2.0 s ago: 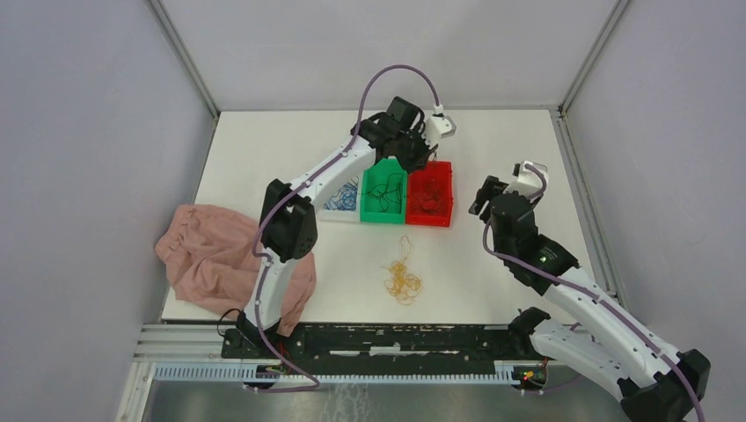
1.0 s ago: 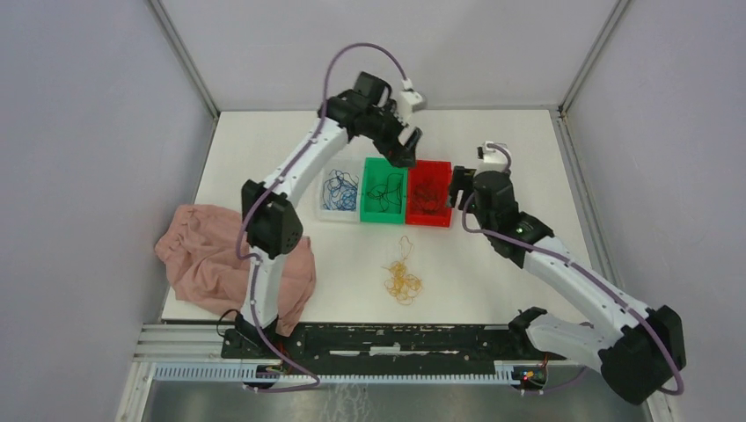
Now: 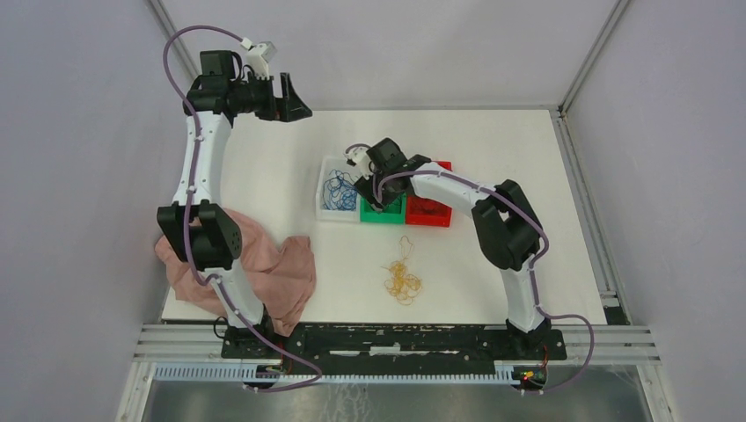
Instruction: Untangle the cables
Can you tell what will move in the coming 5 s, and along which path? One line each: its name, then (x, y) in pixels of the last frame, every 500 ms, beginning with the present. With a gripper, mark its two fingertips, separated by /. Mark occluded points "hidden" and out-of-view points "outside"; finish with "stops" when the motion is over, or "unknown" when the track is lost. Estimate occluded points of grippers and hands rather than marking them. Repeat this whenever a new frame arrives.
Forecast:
dark thin cable: (385, 194) (389, 172) (405, 144) (437, 121) (447, 117) (456, 114) (447, 134) (430, 169) (426, 192) stops
robot's left gripper: (290, 110)/(311, 112) (290, 117)/(310, 119) (290, 120)/(310, 122) (290, 122)/(311, 125) (290, 123)/(310, 126) (289, 122)/(310, 126) (289, 122)/(310, 126) (289, 123)/(310, 126) (289, 124)/(310, 127) (288, 129)/(309, 133) (266, 127)/(294, 133)
robot's right gripper: (374, 208)/(387, 193) (383, 192)/(383, 192) (411, 136)/(411, 136) (437, 131)/(437, 131) (432, 171)/(432, 171) (462, 111)/(462, 111) (443, 139)/(443, 139) (428, 173)/(428, 173) (420, 196)/(420, 196) (411, 185)/(440, 176) (411, 219)/(439, 217)

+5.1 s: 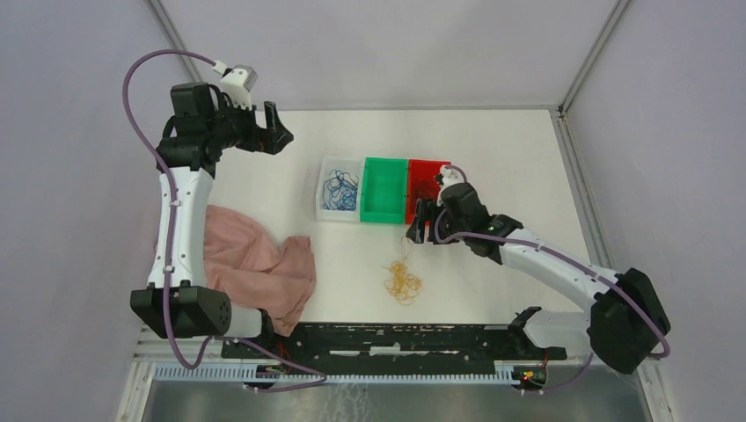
short yellow cable: (403, 273) (403, 273) (395, 260) (377, 236) (368, 245) (364, 246) (368, 242) (366, 248) (361, 242) (354, 236) (354, 227)
long yellow cable: (402, 282) (402, 282) (395, 270) (378, 246) (368, 253) (365, 254) (369, 250) (368, 257) (363, 247) (354, 239) (354, 232)
robot's left gripper: (263, 129)/(292, 136) (273, 139)/(299, 147) (288, 152)/(310, 162) (339, 204)/(352, 222) (355, 220)/(363, 237) (362, 219)/(363, 221) (356, 212)/(356, 212) (356, 216)/(356, 216) (356, 223)/(356, 223) (359, 223)/(359, 223) (359, 213)/(359, 213)
robot's right gripper: (408, 234)/(430, 233) (405, 254)/(414, 254) (396, 238)/(396, 238) (379, 214)/(379, 214) (364, 222)/(364, 222) (364, 224)/(364, 224) (375, 227)/(376, 226) (366, 234)/(383, 227) (364, 225)/(381, 218) (349, 221)/(367, 216) (342, 225)/(357, 221)

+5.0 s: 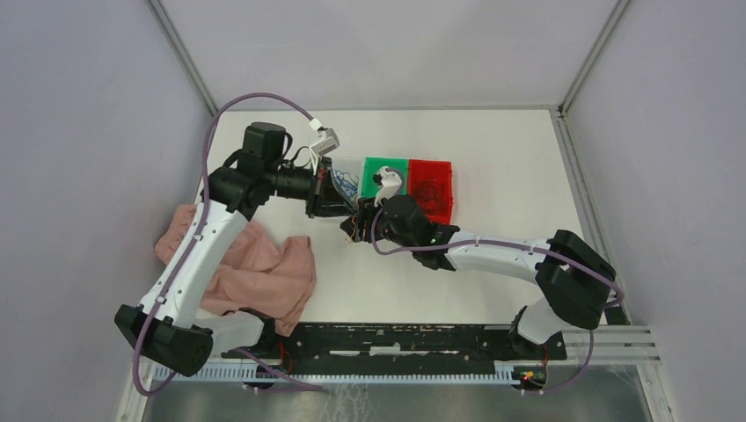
short yellow cable: (354, 226) (360, 228) (374, 222) (347, 199) (318, 178) (337, 215) (354, 218) (367, 201) (380, 189) (389, 184) (382, 190)
long yellow cable: (354, 232) (362, 239) (384, 242) (383, 270) stops
robot's left gripper: (359, 212)/(359, 212) (356, 199)/(356, 199) (349, 182)/(349, 182) (334, 140)/(334, 140) (338, 147)/(338, 147) (352, 185)/(352, 185) (357, 183)/(357, 183) (374, 166)/(374, 166) (389, 156)/(389, 156) (400, 142)/(400, 142) (387, 169)/(387, 169)
robot's right gripper: (342, 224)/(356, 221) (354, 229)/(364, 226) (379, 240)/(396, 236) (401, 266)/(418, 261) (399, 254)/(417, 248) (369, 212)/(390, 201) (351, 213)/(372, 201) (407, 191)/(432, 190) (443, 199)/(468, 202) (448, 199)/(474, 203) (450, 201)/(474, 204)

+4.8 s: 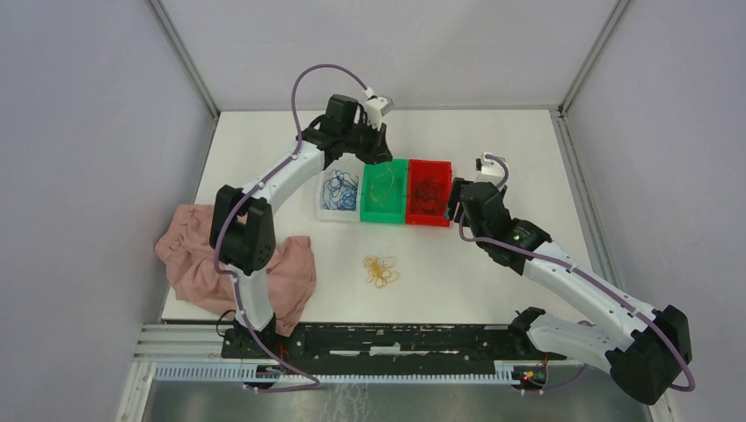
robot's left gripper: (392, 158)/(392, 158) (388, 180)/(388, 180) (385, 175)/(398, 187) (379, 157)/(396, 175) (397, 163)/(407, 172) (403, 164)/(408, 167) (399, 175)/(399, 175) (393, 186)/(393, 186) (377, 168)/(392, 179) (352, 178)/(369, 195) (351, 191)/(366, 209)
robot's right gripper: (450, 200)/(475, 204) (449, 201)/(473, 204) (448, 201)/(472, 204) (443, 204)/(466, 206) (442, 209)/(465, 211) (446, 210)/(466, 211) (449, 211)/(464, 212) (450, 212)/(463, 213) (426, 221)/(448, 219) (391, 261)/(405, 254) (390, 263)/(398, 258)

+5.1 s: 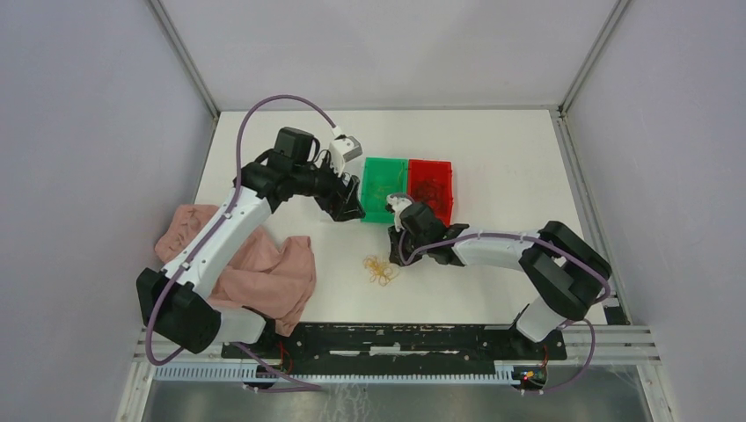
long yellow cable: (380, 270) (375, 258) (369, 255) (365, 255) (384, 260) (377, 260) (362, 259) (356, 257) (354, 249) (355, 232) (349, 230)
robot's left gripper: (350, 197)/(365, 214) (350, 208)/(362, 227) (362, 225)/(367, 244) (366, 239)/(366, 241) (357, 230)/(357, 230) (361, 220)/(368, 235) (367, 233)/(373, 246) (366, 236)/(367, 237) (365, 229)/(365, 229) (356, 206)/(356, 206) (350, 205)/(350, 205)
robot's right gripper: (391, 259)/(392, 258) (383, 230)/(383, 230) (381, 234)/(381, 234) (377, 237)/(377, 237) (392, 242)/(392, 242) (390, 243)/(390, 243) (373, 240)/(373, 240) (371, 239)/(371, 239) (362, 241)/(363, 240) (357, 233)/(361, 231) (372, 223)/(386, 216)

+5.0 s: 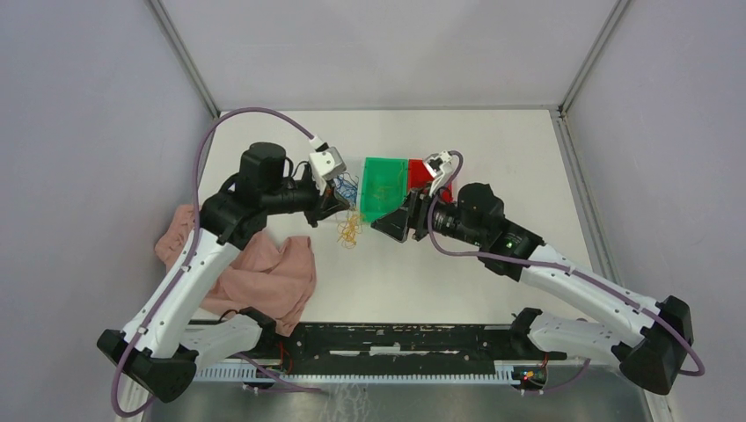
long yellow cable: (349, 230) (352, 234) (354, 232) (356, 238) (368, 236) (379, 229) (376, 213) (329, 173) (269, 139) (313, 160) (338, 187)
robot's left gripper: (350, 205)/(350, 205) (351, 210)/(351, 210) (353, 217)/(353, 217) (362, 216)/(362, 216) (363, 198)/(363, 198) (355, 166)/(355, 166) (334, 130)/(334, 130) (260, 60)/(260, 60) (252, 52)/(252, 52) (281, 79)/(281, 79) (299, 93)/(299, 93)
robot's right gripper: (372, 224)/(385, 217) (361, 225)/(380, 217) (358, 211)/(374, 207) (353, 216)/(367, 214) (369, 230)/(382, 228) (393, 251)/(403, 250) (402, 259)/(410, 258) (411, 267)/(428, 266) (413, 268)/(431, 266) (353, 223)/(375, 206) (354, 228)/(366, 219)

